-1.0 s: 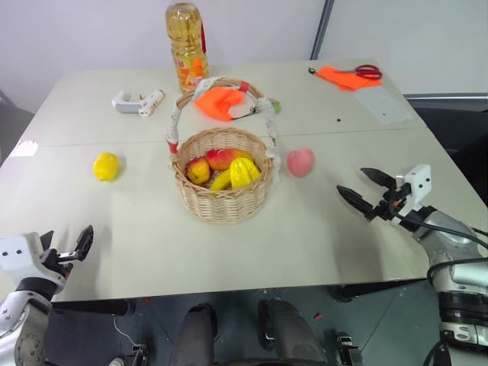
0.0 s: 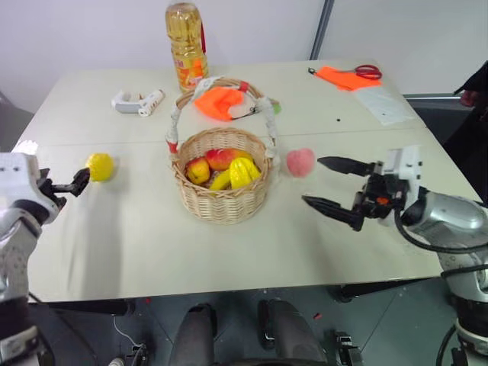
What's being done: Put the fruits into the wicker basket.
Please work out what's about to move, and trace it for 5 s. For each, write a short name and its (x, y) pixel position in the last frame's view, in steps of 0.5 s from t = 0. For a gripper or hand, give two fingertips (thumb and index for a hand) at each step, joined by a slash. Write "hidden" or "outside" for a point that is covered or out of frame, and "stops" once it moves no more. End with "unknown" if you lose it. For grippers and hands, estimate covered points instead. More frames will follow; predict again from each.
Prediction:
yellow lemon: (100, 167) (102, 165) (101, 163) (191, 161) (208, 173) (195, 176) (195, 177) (195, 177) (195, 175) (195, 172) (234, 151)
pink peach: (300, 162) (300, 162) (300, 162) (300, 162) (300, 162) (303, 161) (286, 163) (237, 168) (221, 182) (223, 179) (261, 161)
wicker basket with fruit: (223, 164) (223, 164) (223, 164) (223, 164) (223, 164) (223, 164) (223, 164) (223, 164) (223, 164) (225, 160) (266, 142)
left gripper: (49, 169)/(87, 169) (87, 160)/(120, 163) (88, 165)/(111, 166) (181, 150)/(206, 171) (205, 151)/(226, 178) (197, 158)/(217, 188) (190, 162)/(211, 193) (164, 164)/(187, 190) (166, 165)/(188, 190) (172, 161)/(195, 187) (185, 160)/(207, 188)
right gripper: (317, 159)/(301, 196) (288, 158)/(277, 201) (284, 158)/(272, 203) (302, 151)/(287, 188) (312, 148)/(292, 176) (317, 147)/(294, 161) (295, 150)/(275, 164) (245, 146)/(226, 175) (243, 131)/(220, 162) (287, 127)/(264, 146) (318, 119)/(306, 121)
human hand: (461, 99)/(465, 105) (456, 101)/(462, 107) (456, 104)/(461, 114) (459, 114)/(467, 123) (454, 111)/(463, 119) (456, 111)/(464, 120) (458, 109)/(466, 118) (457, 109)/(464, 117) (461, 110)/(468, 119) (452, 108)/(461, 116) (456, 108)/(463, 116)

